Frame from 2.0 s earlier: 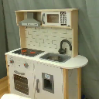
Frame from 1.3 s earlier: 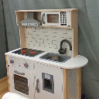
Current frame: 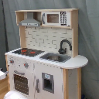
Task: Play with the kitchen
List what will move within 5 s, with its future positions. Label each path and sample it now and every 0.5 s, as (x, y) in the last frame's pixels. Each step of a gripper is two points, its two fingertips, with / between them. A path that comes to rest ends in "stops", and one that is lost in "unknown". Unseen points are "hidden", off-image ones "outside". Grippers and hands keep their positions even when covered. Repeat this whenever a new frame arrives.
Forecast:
white robot gripper: (2, 69)/(7, 72) (5, 68)/(11, 71) (8, 66)/(14, 70) (11, 66)/(17, 69) (14, 66)/(21, 68) (16, 66)/(23, 68) (18, 67)/(25, 68) (20, 66)/(27, 67) (21, 66)/(29, 65) (22, 66)/(29, 64) (22, 66)/(30, 64)

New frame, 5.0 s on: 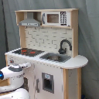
white robot gripper: (22, 66)/(30, 64) (23, 65)/(28, 65) (24, 64)/(28, 65) (24, 64)/(28, 65) (24, 63)/(28, 65) (24, 63)/(28, 66) (23, 63)/(29, 67) (22, 64)/(29, 67) (20, 65)/(27, 68) (17, 65)/(24, 68) (15, 66)/(22, 69)

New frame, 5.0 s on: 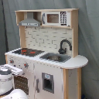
white robot gripper: (15, 66)/(22, 69) (10, 66)/(18, 70) (10, 64)/(17, 68) (11, 61)/(19, 65) (13, 55)/(20, 62) (16, 49)/(21, 58) (19, 43)/(23, 54) (22, 39)/(25, 52) (26, 38)/(27, 51) (30, 37)/(29, 50) (32, 36)/(31, 48)

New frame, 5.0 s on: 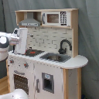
white robot gripper: (32, 36)/(31, 48) (33, 34)/(31, 46) (35, 34)/(31, 45) (39, 36)/(33, 46) (43, 38)/(36, 47) (46, 41)/(38, 48) (49, 44)/(40, 49) (51, 48)/(41, 52) (54, 53)/(43, 55) (54, 56)/(44, 58) (55, 58)/(44, 60)

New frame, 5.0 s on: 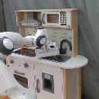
small steel pot: (54, 59) (54, 59) (54, 59) (54, 57) (55, 54) (45, 47) (36, 43) (30, 43) (26, 44) (24, 45) (24, 46)
white robot gripper: (55, 58)/(44, 60) (55, 58)/(44, 60) (49, 58)/(47, 59) (48, 57)/(47, 57) (49, 54)/(48, 54) (39, 47)/(38, 47) (30, 43)/(29, 44) (24, 43)/(23, 44) (21, 44)/(20, 44) (19, 45)/(18, 46) (19, 47)/(18, 47)

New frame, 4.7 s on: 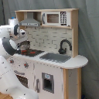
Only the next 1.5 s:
white robot gripper: (19, 46)/(18, 46) (19, 47)/(18, 47) (19, 47)/(18, 47) (22, 46)/(16, 48)

